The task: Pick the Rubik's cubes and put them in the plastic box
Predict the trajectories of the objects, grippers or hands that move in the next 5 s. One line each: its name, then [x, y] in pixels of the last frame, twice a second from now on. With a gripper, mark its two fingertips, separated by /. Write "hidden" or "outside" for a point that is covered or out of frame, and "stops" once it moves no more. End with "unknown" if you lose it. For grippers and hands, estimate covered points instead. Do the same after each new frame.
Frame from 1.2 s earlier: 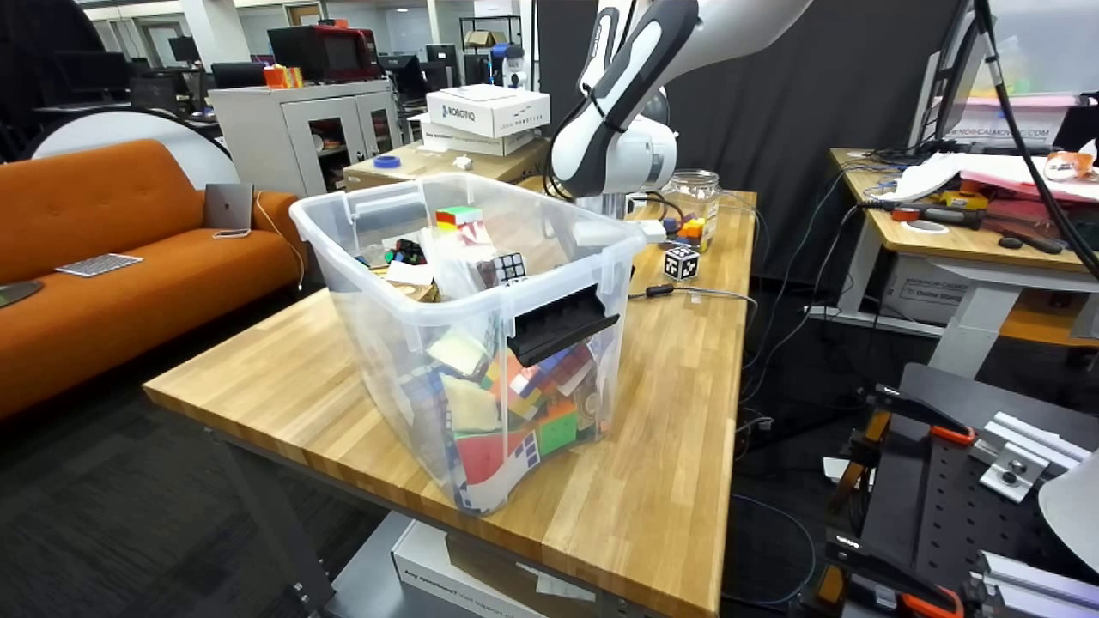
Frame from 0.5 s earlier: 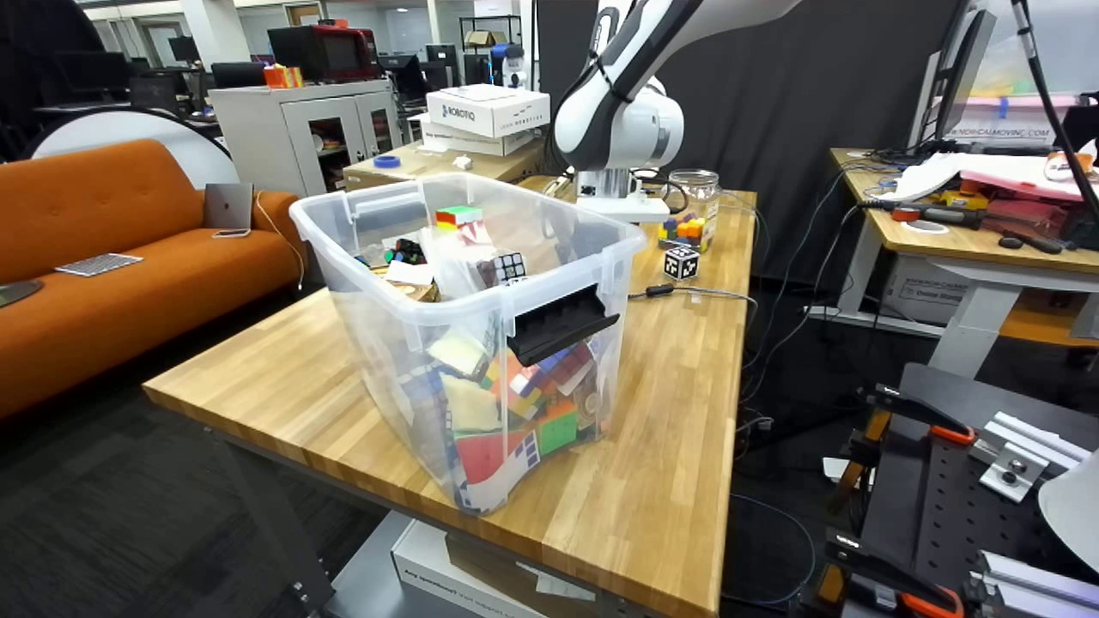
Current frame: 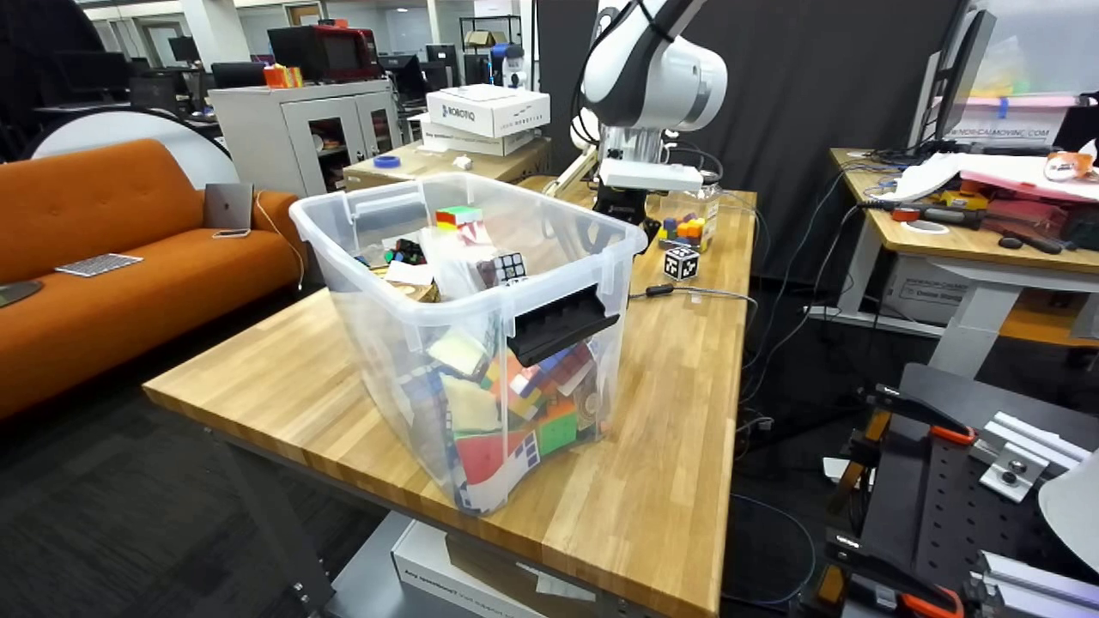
Rubik's cube with green, red and yellow faces: hidden [611, 220] [575, 152] [527, 144] [479, 152] [467, 220] [485, 261] [491, 279] [494, 290] stops
gripper: [620, 276]/[599, 276] [623, 217]/[601, 213] [591, 136]/[569, 128] [557, 126]/[534, 118] [497, 136]/[471, 130] [483, 203]/[459, 203] [496, 241]/[475, 245] [513, 281]/[493, 287] [521, 282]/[487, 292] [527, 270]/[478, 283] [520, 213]/[467, 218]

